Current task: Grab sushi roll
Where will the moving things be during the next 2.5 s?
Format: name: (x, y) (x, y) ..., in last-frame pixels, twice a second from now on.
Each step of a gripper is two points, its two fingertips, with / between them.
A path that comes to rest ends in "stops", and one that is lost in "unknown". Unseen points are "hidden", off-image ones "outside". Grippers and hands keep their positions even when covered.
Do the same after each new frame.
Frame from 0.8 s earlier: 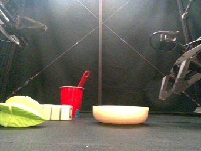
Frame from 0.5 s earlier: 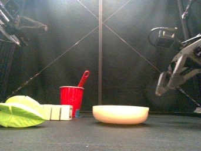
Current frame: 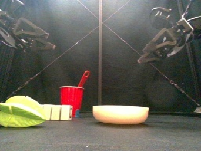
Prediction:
white sushi roll: (54, 113) (54, 113) (54, 113) (54, 113) (54, 113) (58, 104)
left gripper: (48, 36)/(55, 47) (50, 68)/(57, 75) (52, 100)/(59, 102) (51, 110)/(56, 109) (50, 119)/(54, 116) (56, 109)/(60, 107)
right gripper: (144, 51)/(139, 62) (146, 50)/(140, 61) (147, 49)/(142, 59) stops

